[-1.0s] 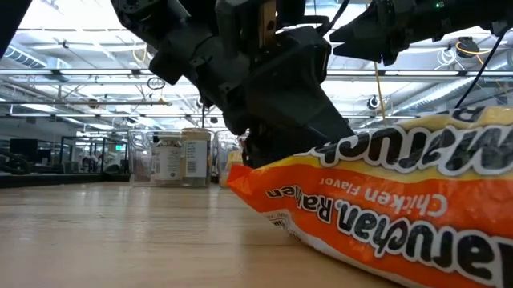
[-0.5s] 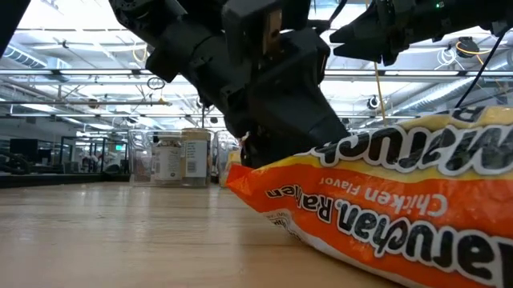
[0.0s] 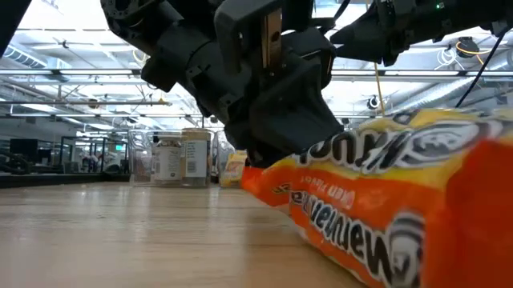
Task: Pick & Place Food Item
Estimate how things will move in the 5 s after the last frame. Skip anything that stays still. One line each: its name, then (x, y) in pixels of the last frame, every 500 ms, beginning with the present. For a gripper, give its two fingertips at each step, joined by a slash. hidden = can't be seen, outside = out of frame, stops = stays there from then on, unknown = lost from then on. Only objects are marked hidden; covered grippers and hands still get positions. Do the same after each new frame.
orange ramen packet: (390, 193) (311, 127) (258, 62) (256, 115) (259, 136) (260, 143) stops
robot's left gripper: (353, 198)/(364, 179) (322, 100)/(322, 99) (256, 17)/(256, 17) (259, 87)/(259, 87) (260, 116)/(261, 115) (246, 72)/(256, 66) (230, 33)/(240, 25) (191, 38)/(197, 27) (149, 55)/(155, 42) (136, 79)/(135, 64) (129, 89)/(119, 72)
robot's right gripper: (331, 46)/(334, 57) (336, 33)/(339, 47) (352, 19)/(353, 35) (351, 23)/(353, 38) (350, 25)/(352, 39) (352, 25)/(354, 37) (392, 10)/(392, 26) (421, 21)/(419, 36) (416, 34)/(414, 47) (410, 53)/(409, 64) (408, 54)/(402, 65)

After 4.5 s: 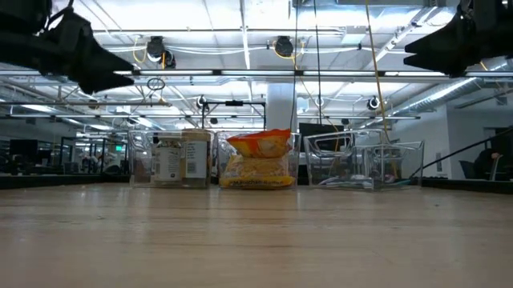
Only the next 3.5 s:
robot's left gripper: (136, 79)/(135, 64) (129, 89)/(119, 72) (129, 89)/(120, 66) stops
robot's right gripper: (410, 53)/(409, 64) (408, 54)/(402, 65) (404, 70)/(397, 80) (403, 76)/(397, 84) stops

